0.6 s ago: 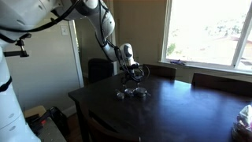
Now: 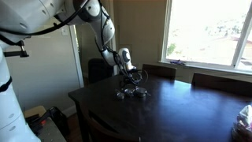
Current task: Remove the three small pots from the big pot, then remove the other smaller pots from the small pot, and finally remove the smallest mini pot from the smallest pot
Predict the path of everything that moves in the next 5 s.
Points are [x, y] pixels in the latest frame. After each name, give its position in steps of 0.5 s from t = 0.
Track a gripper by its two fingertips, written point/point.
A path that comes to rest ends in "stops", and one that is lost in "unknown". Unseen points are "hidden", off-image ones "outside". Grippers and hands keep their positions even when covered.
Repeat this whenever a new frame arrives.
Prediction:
small steel pot with handle: [129, 92] [129, 92] [129, 92] [129, 92] [129, 91] [128, 87] [127, 83] [128, 82] [129, 82] [131, 87] [133, 93]
gripper: [136, 91]/[125, 93] [136, 94]/[126, 96] [134, 96]/[129, 97] [133, 96]/[133, 96] [134, 94]/[133, 95] [132, 90]/[131, 91] [130, 87]/[129, 87] [129, 84]/[128, 84] [134, 86]/[133, 86] [137, 95]/[136, 96] [137, 100]/[137, 100]

